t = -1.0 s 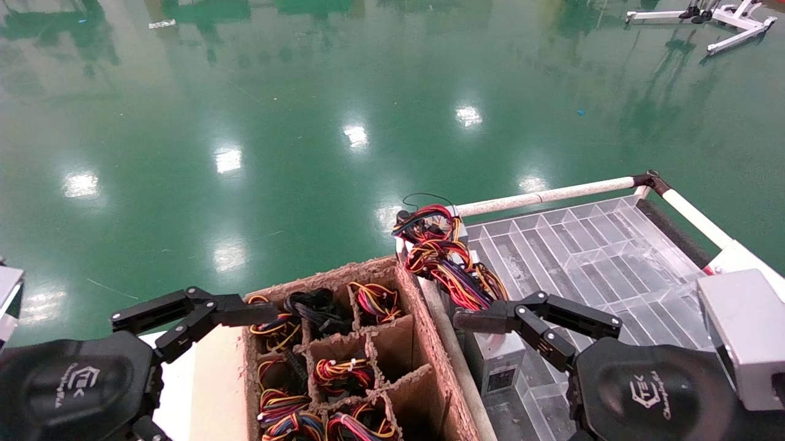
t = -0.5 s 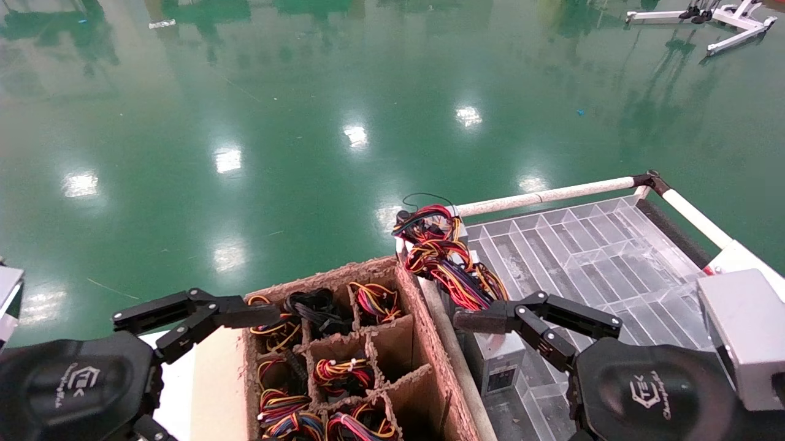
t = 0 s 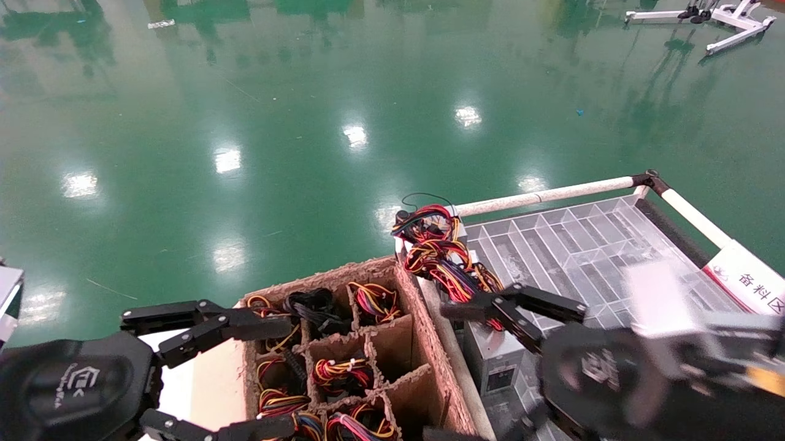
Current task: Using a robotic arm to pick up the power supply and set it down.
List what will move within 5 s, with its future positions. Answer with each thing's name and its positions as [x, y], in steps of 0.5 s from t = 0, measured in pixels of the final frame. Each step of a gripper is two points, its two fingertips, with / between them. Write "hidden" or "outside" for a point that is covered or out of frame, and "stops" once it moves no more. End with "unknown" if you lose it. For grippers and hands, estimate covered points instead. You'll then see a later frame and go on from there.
gray power supply with colored cables: [377, 306] [377, 306] [377, 306] [377, 306] [374, 302] [371, 298] [385, 287] [463, 249] [541, 211] [612, 209] [631, 328]
left gripper: [292, 327]/[294, 425] [302, 349]/[306, 391] [305, 364]/[307, 375] [305, 364]/[307, 375] [301, 351]/[304, 390] [298, 338]/[301, 405] [293, 327]/[295, 419] [287, 322]/[279, 427] [282, 317]/[264, 435] [277, 312]/[251, 440] [277, 312]/[251, 440]
right gripper: [440, 311]/[424, 435] [408, 281]/[381, 363] [389, 281]/[366, 345] [380, 282]/[361, 330] [377, 281]/[364, 314] [373, 280]/[367, 298] [389, 266]/[388, 272] [484, 199]/[483, 207] [578, 132]/[577, 141] [660, 108]/[659, 118] [670, 245]/[669, 253]

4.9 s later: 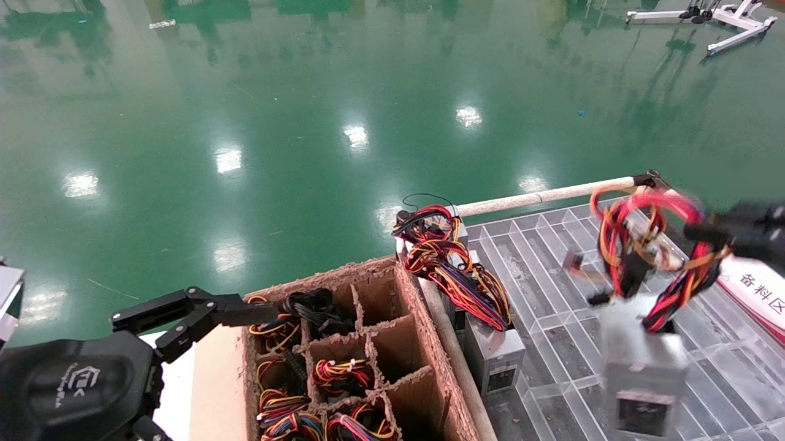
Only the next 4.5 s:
gray power supply with colored cables: [644, 318] [579, 367] [516, 380] [526, 388] [537, 396] [548, 402] [541, 408] [523, 415] [516, 418] [516, 418]
right gripper: [686, 228]/[684, 235] [608, 315]/[607, 323] [535, 339]/[532, 349] [548, 356]/[545, 365] [561, 372]/[559, 380] [576, 378]/[571, 390] [576, 360]/[564, 396] [568, 313]/[556, 385] [547, 298]/[536, 397] [513, 305]/[503, 423]

